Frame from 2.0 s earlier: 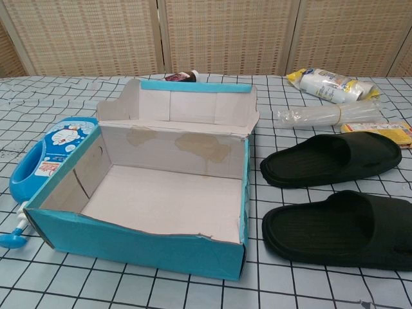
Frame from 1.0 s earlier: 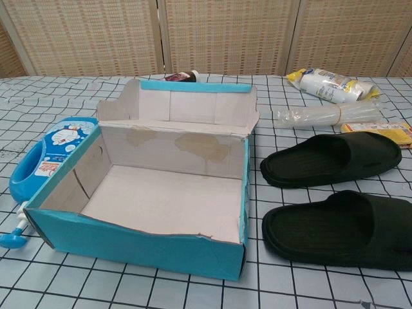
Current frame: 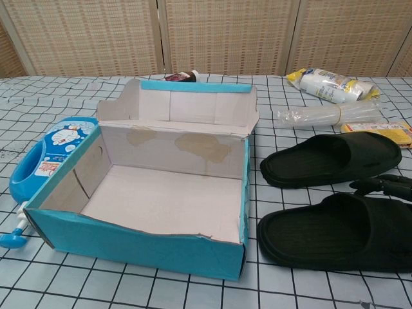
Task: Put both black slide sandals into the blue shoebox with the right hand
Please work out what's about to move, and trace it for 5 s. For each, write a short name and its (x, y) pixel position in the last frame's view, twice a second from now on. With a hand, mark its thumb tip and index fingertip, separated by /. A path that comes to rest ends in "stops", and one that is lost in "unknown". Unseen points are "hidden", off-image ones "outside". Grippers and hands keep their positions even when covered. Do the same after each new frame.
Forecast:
black slide sandal: (349, 234) (351, 235) (360, 235) (373, 195) (364, 134) (262, 143) (161, 167) (162, 186) (173, 201) (168, 208) (163, 214)
five-fingered robot hand: (411, 268)/(355, 194) (409, 273)/(356, 195) (411, 255)/(362, 199) (411, 215)/(384, 161) (411, 159)/(385, 97) (311, 167)/(274, 99) (192, 182)/(174, 124) (191, 200)/(174, 147) (191, 212)/(176, 166) (184, 221)/(173, 176) (194, 216)/(176, 167)

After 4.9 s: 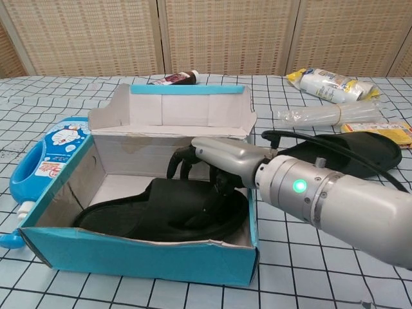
black slide sandal: (332, 160) (332, 160) (332, 160) (332, 160) (332, 162) (334, 149) (342, 105) (288, 84) (189, 98) (162, 140) (159, 169)
five-fingered robot hand: (186, 225)/(169, 178) (224, 180)/(203, 122) (313, 161)/(285, 102) (370, 173)/(335, 121) (361, 180)/(330, 138) (358, 168)/(333, 128) (372, 130)/(350, 78) (320, 116)/(302, 51) (226, 130)/(207, 66) (200, 167)/(176, 112) (196, 194)/(168, 144)

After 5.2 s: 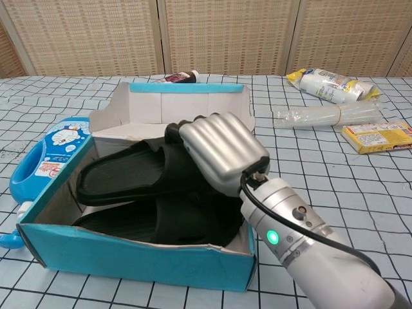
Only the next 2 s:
black slide sandal: (162, 219) (159, 221) (160, 221) (175, 223) (175, 223)
black slide sandal: (159, 170) (156, 194) (156, 192) (165, 178) (165, 177)
blue shoebox: (148, 192) (146, 193) (147, 192) (162, 196) (162, 196)
five-fingered robot hand: (196, 195)/(168, 145) (188, 216)/(159, 169) (194, 212)/(165, 171) (202, 189)/(173, 122) (218, 178)/(187, 100)

